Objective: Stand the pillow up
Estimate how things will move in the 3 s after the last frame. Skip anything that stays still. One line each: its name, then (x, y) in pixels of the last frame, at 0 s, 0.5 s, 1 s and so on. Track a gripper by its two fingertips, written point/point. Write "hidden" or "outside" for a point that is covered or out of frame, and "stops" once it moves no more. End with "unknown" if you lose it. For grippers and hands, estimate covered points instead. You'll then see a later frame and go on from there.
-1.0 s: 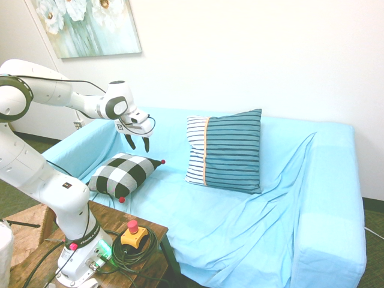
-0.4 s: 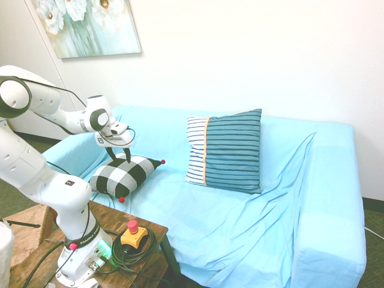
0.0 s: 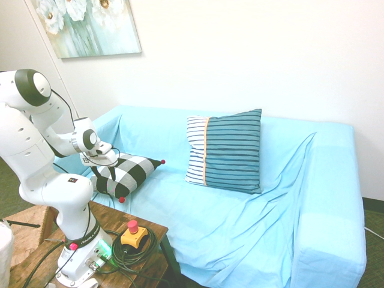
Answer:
black and white checkered pillow: (122, 175) (122, 175) (122, 175) (124, 169) (127, 164) (143, 149) (149, 144)
gripper: (114, 181)/(102, 180) (104, 195)/(93, 194) (106, 206)/(95, 203) (108, 196)/(98, 194) (117, 171)/(108, 169) (134, 144)/(125, 143) (143, 133)/(134, 132)

